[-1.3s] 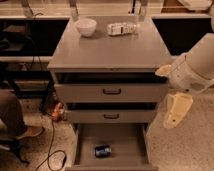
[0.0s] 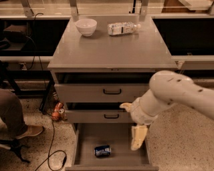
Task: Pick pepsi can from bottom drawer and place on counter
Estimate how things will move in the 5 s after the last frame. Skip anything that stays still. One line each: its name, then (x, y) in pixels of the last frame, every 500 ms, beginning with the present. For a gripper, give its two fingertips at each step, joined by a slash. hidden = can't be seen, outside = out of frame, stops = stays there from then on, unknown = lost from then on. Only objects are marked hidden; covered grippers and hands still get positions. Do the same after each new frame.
robot gripper: (120, 106)/(133, 149) (109, 117)/(122, 156) (107, 117)/(119, 154) (105, 121)/(116, 155) (103, 124)/(112, 156) (102, 127)/(109, 158) (103, 129)/(109, 159) (102, 131)/(107, 160) (99, 131)/(104, 159) (97, 133)/(103, 159) (97, 135)/(102, 159)

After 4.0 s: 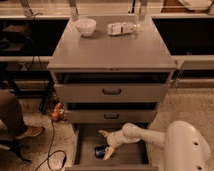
blue pepsi can: (102, 151) (102, 151) (102, 151) (102, 151) (102, 151) (101, 151) (104, 149) (110, 144) (117, 141) (122, 139) (131, 136)
robot gripper: (99, 131)/(104, 159) (97, 133)/(103, 159) (97, 135)/(102, 159) (96, 138)/(102, 159) (96, 142)/(102, 159) (96, 145)/(100, 158) (100, 143)/(103, 156) (106, 139)/(109, 152) (113, 135)/(115, 148) (119, 133)/(120, 146) (128, 129)/(129, 143)

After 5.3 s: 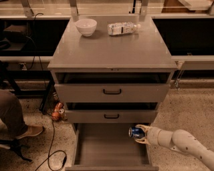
blue pepsi can: (139, 133) (142, 130) (153, 121) (164, 112) (168, 109) (180, 97) (191, 83) (184, 75) (181, 72) (177, 65) (165, 51)
robot gripper: (136, 126)/(135, 140) (140, 123)/(139, 137) (151, 114)/(149, 128) (163, 104)/(159, 119) (167, 101)/(162, 116) (179, 89)/(173, 105) (189, 73)/(182, 92) (180, 65)/(176, 85) (177, 62)/(174, 83) (175, 54)/(172, 74) (161, 40)/(166, 59)

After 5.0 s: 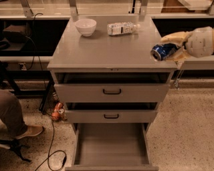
blue pepsi can: (165, 51) (153, 47) (141, 42) (135, 45) (128, 49) (122, 51) (115, 53) (118, 52) (116, 52) stops
robot gripper: (161, 40)/(166, 59) (147, 41)/(156, 56) (132, 43)/(146, 53) (125, 46)/(139, 55) (119, 50)/(133, 58) (114, 50)/(128, 58) (108, 51)/(123, 59) (107, 52)/(127, 60) (101, 45)/(137, 60) (104, 37)/(138, 56) (110, 23)/(143, 46)

